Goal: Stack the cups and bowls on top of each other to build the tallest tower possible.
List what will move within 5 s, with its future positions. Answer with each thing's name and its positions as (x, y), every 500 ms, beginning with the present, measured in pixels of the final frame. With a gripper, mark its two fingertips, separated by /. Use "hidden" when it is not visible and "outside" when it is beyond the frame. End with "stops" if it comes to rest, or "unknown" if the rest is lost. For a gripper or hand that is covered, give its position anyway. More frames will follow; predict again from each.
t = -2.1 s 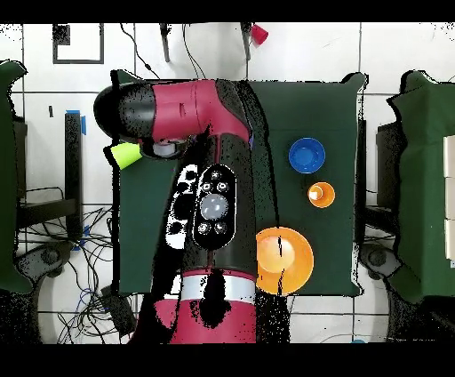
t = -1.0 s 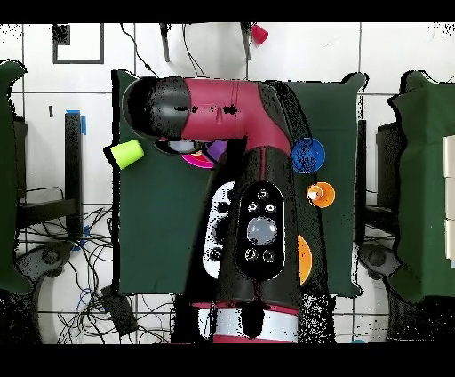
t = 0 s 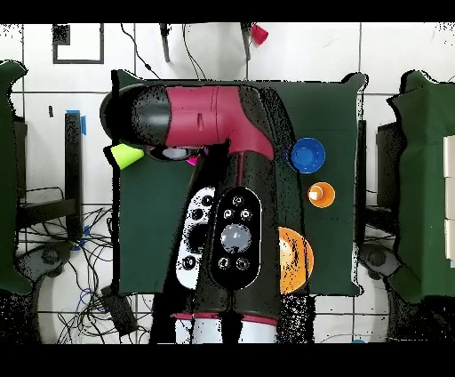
purple bowl: (229, 126) (235, 127) (252, 129) (251, 129) (242, 127) (235, 129) (239, 134) (244, 136) (247, 142) (235, 132) (224, 115)
gripper: (202, 133)/(202, 133) (209, 137)/(209, 137) (220, 135)/(220, 135) (219, 133)/(219, 133) (208, 129)/(208, 129) (200, 130)/(200, 130) (206, 136)/(206, 136) (213, 136)/(213, 136) (217, 142)/(217, 142) (208, 135)/(208, 135) (198, 119)/(198, 119)

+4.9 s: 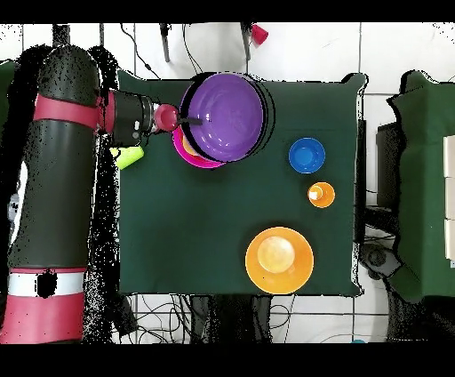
purple bowl: (226, 117) (216, 103) (214, 98) (206, 97) (199, 99) (197, 102) (199, 97) (209, 92) (223, 88) stops
gripper: (199, 120)/(199, 120) (190, 107)/(190, 107) (186, 100)/(186, 100) (178, 96)/(178, 96) (171, 98)/(171, 98) (168, 98)/(168, 98) (170, 94)/(170, 94) (180, 88)/(180, 88) (194, 82)/(194, 82) stops

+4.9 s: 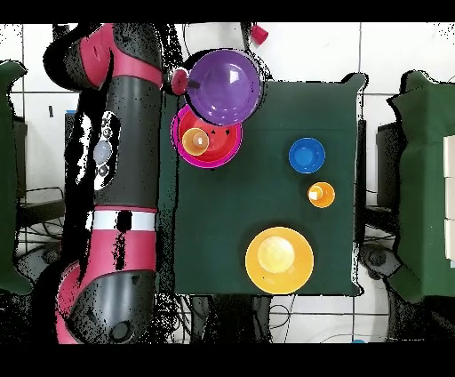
purple bowl: (224, 88) (221, 87) (220, 82) (221, 81) (223, 84) (228, 89) (237, 88) (234, 83) (217, 80) (213, 90) (223, 101)
gripper: (195, 83)/(195, 83) (192, 83)/(192, 83) (191, 76)/(191, 76) (190, 74)/(190, 74) (192, 81)/(192, 81) (197, 86)/(197, 86) (210, 84)/(210, 84) (208, 82)/(208, 82) (195, 86)/(195, 86) (192, 95)/(192, 95) (204, 105)/(204, 105)

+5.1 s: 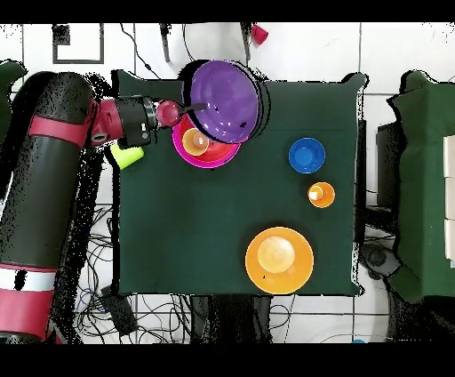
purple bowl: (225, 102) (235, 121) (233, 133) (229, 137) (233, 140) (245, 149) (238, 148) (220, 144) (206, 137) (199, 126) (194, 120)
gripper: (204, 105)/(204, 105) (214, 117)/(214, 117) (213, 113)/(213, 113) (210, 114)/(210, 114) (210, 111)/(210, 111) (224, 135)/(224, 135) (212, 145)/(212, 145) (188, 148)/(188, 148) (172, 139)/(172, 139) (170, 123)/(170, 123) (164, 120)/(164, 120)

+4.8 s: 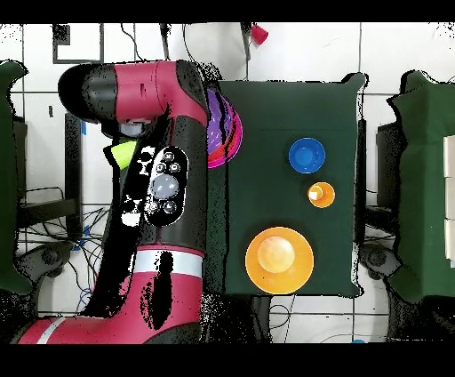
purple bowl: (196, 121) (191, 118) (189, 117) (188, 116) (194, 116) (215, 116) (223, 118) (222, 118) (220, 122) (221, 126) (220, 126)
gripper: (166, 121)/(166, 121) (165, 119)/(165, 119) (162, 119)/(162, 119) (160, 118)/(160, 118) (172, 117)/(172, 117) (186, 120)/(186, 120) (195, 123)/(195, 123) (190, 125)/(190, 125) (191, 131)/(191, 131) stops

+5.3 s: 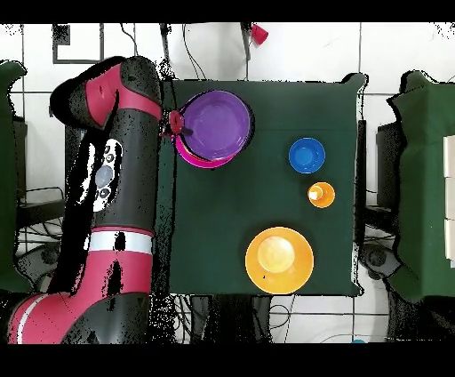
purple bowl: (216, 125) (212, 125) (211, 124) (210, 122) (211, 116) (210, 112) (210, 112) (210, 112) (213, 113) (217, 118) (221, 124)
gripper: (189, 132)/(189, 132) (184, 132)/(184, 132) (183, 131)/(183, 131) (181, 128)/(181, 128) (182, 122)/(182, 122) (181, 117)/(181, 117) (181, 117)/(181, 117) (181, 118)/(181, 118) (183, 118)/(183, 118) (188, 122)/(188, 122) (193, 128)/(193, 128)

